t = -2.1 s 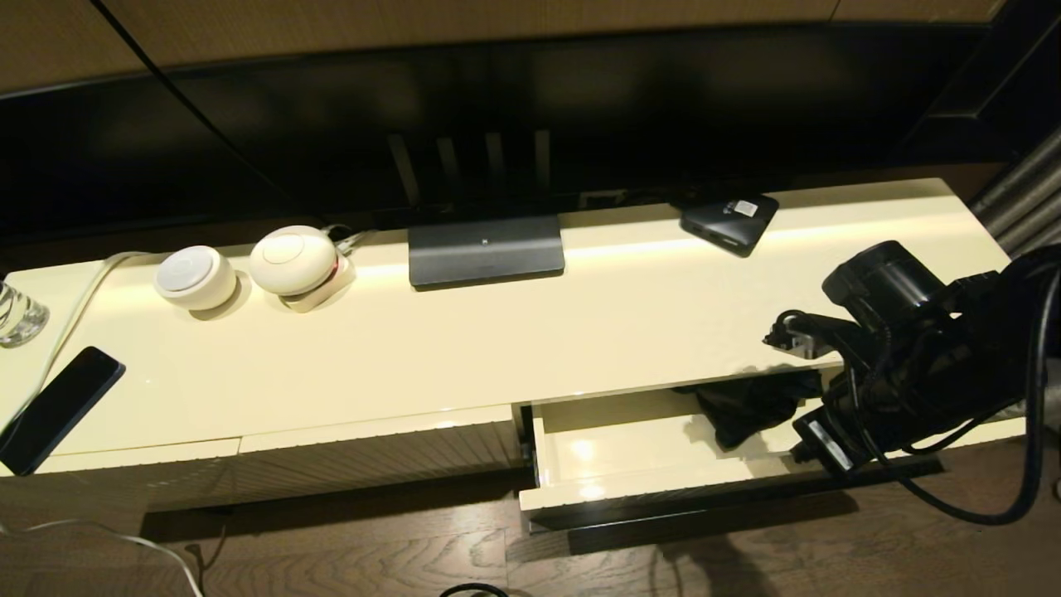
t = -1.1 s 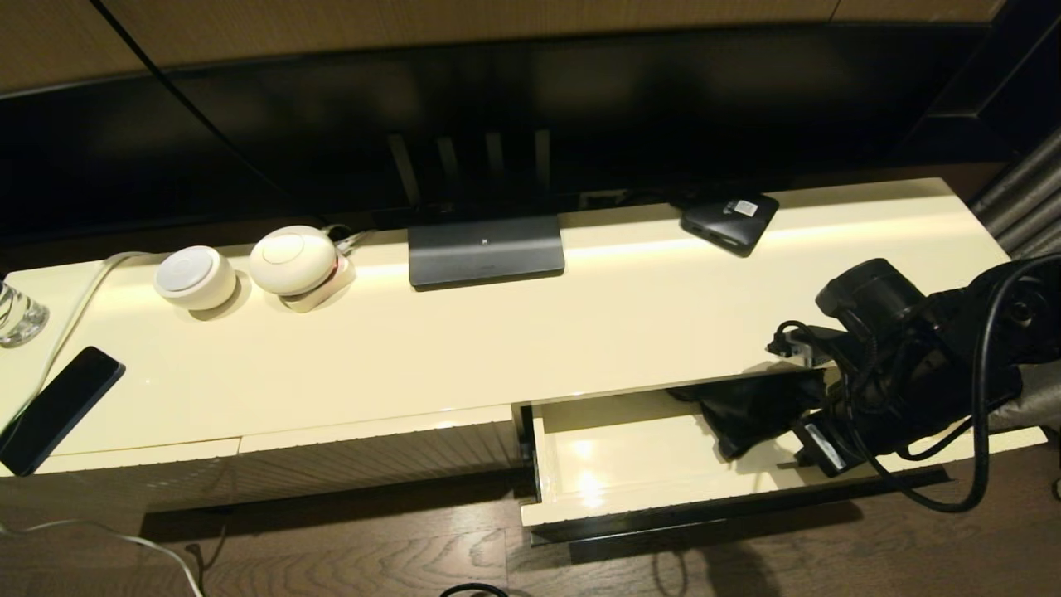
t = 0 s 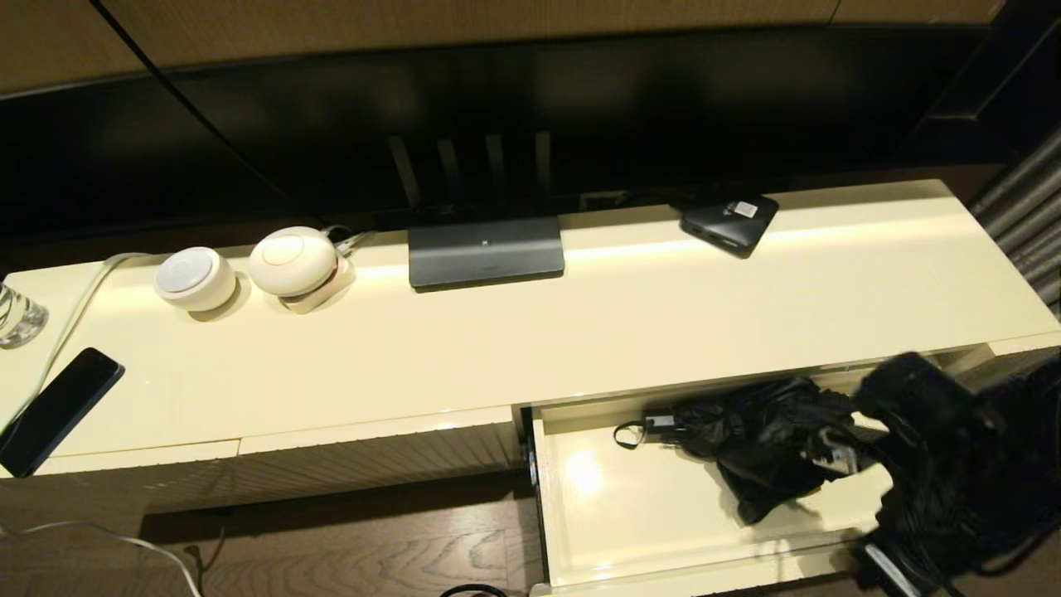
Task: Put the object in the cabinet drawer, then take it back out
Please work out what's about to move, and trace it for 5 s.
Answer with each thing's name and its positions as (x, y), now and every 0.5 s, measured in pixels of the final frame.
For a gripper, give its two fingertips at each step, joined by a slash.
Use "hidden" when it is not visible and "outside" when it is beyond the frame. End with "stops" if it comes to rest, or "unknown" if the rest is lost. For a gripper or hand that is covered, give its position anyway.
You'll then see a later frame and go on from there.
robot's right gripper: (861, 583)/(862, 582) outside outside (947, 555)/(946, 552) (872, 490)/(871, 487) (844, 487)/(825, 455) (856, 499)/(814, 432) (855, 493)/(810, 413) (836, 474)/(799, 396) (825, 472)/(790, 396) (813, 468)/(780, 395)

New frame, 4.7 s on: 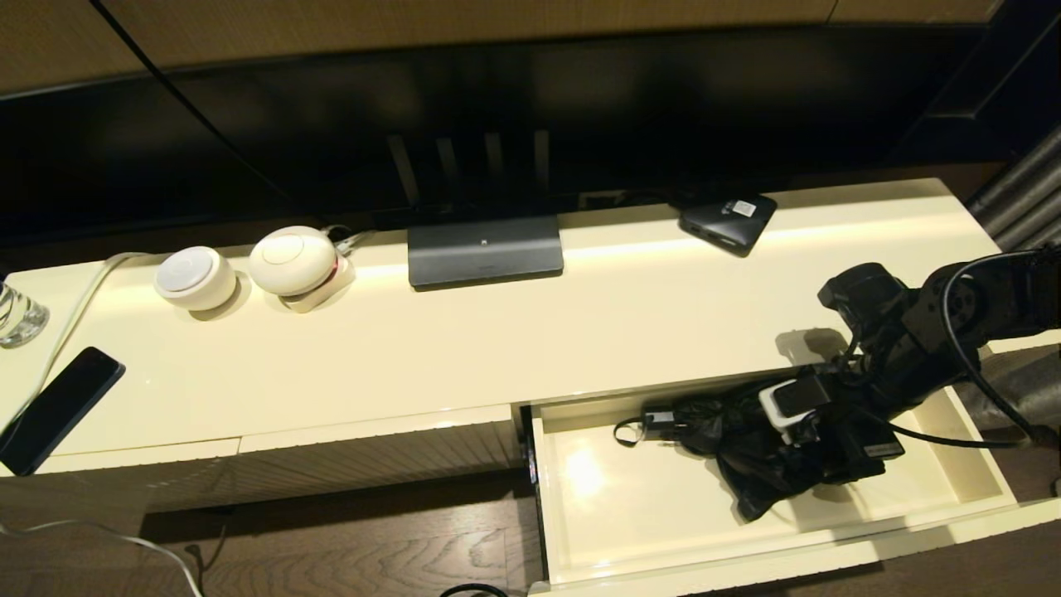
black folding umbrella: (759, 438) (758, 436) (756, 436) (762, 444) (768, 453) (790, 455) (825, 448) (837, 394) (828, 320) (773, 275) (765, 273)
robot's right gripper: (819, 469)/(785, 394) (811, 469)/(779, 396) (806, 460)/(779, 400) (795, 431)/(794, 429) (803, 432)/(802, 430) (826, 423)/(825, 421) (871, 417)/(870, 414) (919, 374)/(918, 372) (891, 290)/(891, 287) (820, 249)/(821, 247) (804, 259)/(804, 257)

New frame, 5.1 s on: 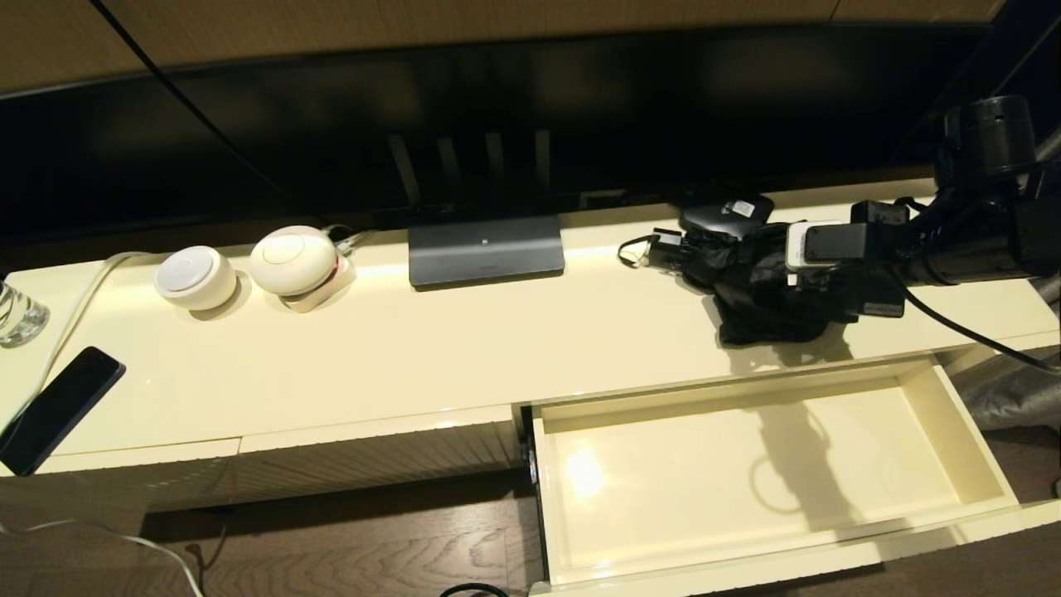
cream cabinet drawer: (764, 473) (764, 473) (764, 473) (764, 473) (764, 473) (764, 473) (764, 473) (764, 473) (764, 473) (764, 473) (758, 452)
black folding umbrella: (764, 274) (789, 297) (782, 279) stops
robot's right gripper: (812, 266)/(812, 263) (836, 271)/(836, 268) (820, 267)/(824, 237) (843, 291)/(854, 220) (949, 434)/(944, 378) outside outside outside outside (845, 588)/(845, 586) (824, 543)/(823, 541)

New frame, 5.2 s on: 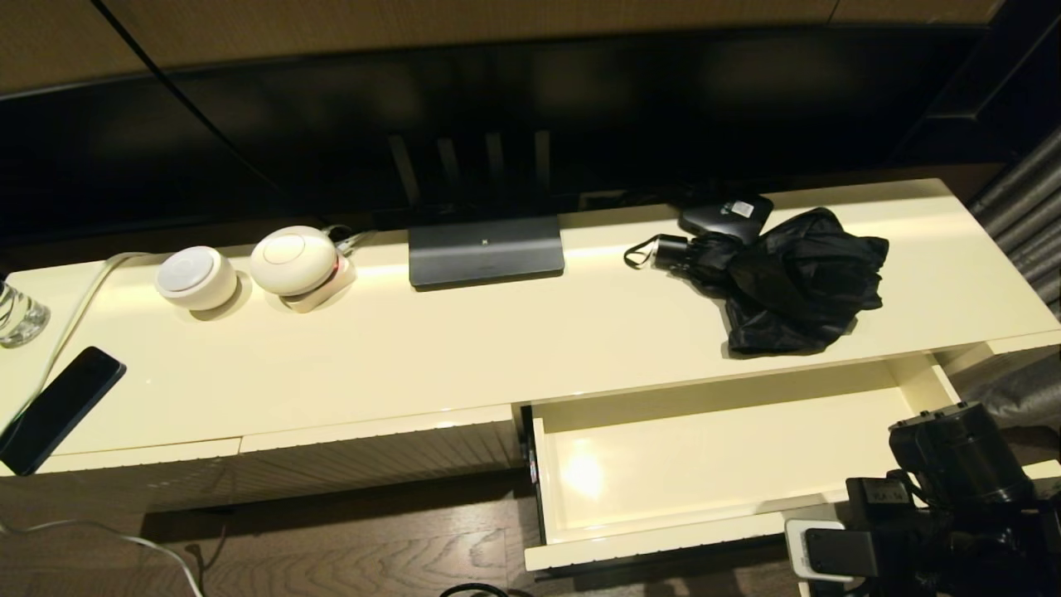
cream cabinet drawer: (754, 441) (743, 407) (733, 374) (726, 351) (721, 335) stops
robot's right gripper: (821, 530)/(820, 528) (793, 484)/(793, 482) (774, 441)/(774, 439) (761, 411)/(762, 409) (759, 400)/(759, 398) (778, 423)/(778, 421) (896, 462)/(897, 460) outside outside outside outside

